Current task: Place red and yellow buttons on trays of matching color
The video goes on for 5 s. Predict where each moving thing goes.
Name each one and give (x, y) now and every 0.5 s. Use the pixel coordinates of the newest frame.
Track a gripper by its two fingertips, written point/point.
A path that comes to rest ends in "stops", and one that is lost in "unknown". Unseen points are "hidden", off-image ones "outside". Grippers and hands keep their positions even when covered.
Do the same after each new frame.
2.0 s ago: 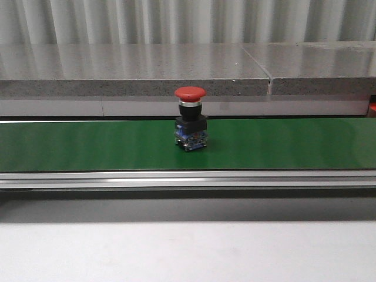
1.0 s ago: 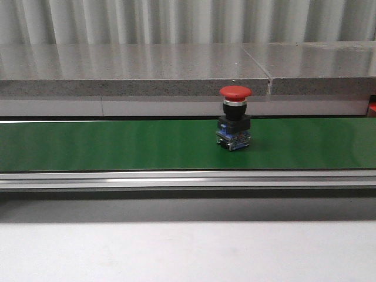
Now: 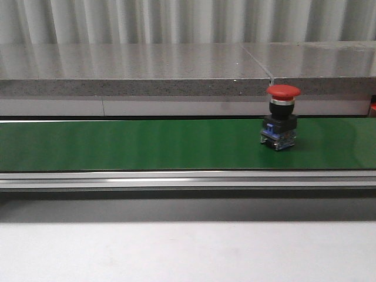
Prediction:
red mushroom push button: (280, 118) (301, 118) (323, 117) (344, 117) (363, 92) hidden hidden hidden hidden hidden hidden
black gripper: outside outside (352, 90)/(375, 88) (323, 111)/(362, 108) (344, 86)/(375, 86) outside outside outside outside outside outside

